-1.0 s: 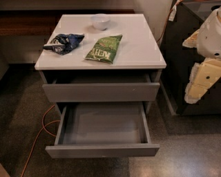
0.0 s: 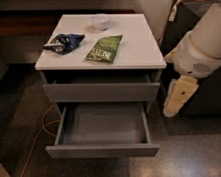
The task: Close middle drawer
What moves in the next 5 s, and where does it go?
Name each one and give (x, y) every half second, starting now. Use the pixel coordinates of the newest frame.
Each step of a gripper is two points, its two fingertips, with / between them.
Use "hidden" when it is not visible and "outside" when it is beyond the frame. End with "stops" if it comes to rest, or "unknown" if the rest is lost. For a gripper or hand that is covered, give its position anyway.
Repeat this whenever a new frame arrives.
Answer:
robot gripper: (168, 114)/(164, 59) (145, 122)/(141, 88) (129, 127)/(127, 114) (122, 134)/(120, 131) (122, 143)/(120, 140) (121, 150)/(119, 147) (120, 154)/(118, 151) (118, 158)/(117, 155) (117, 161)/(116, 158) (116, 163)/(115, 160) (116, 162)/(115, 160)

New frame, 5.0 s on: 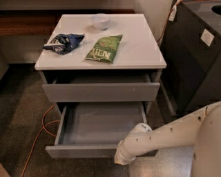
grey middle drawer: (103, 130) (103, 129) (103, 127) (103, 124) (103, 121) (102, 119) (102, 117) (102, 115) (102, 113) stops
robot gripper: (116, 162)/(115, 160) (117, 159)/(116, 156) (118, 153)/(117, 151) (118, 146)/(117, 144) (117, 140)/(116, 138) (117, 136)/(116, 134) (117, 132)/(116, 130) (118, 128)/(117, 125) (118, 124)/(117, 122) stops

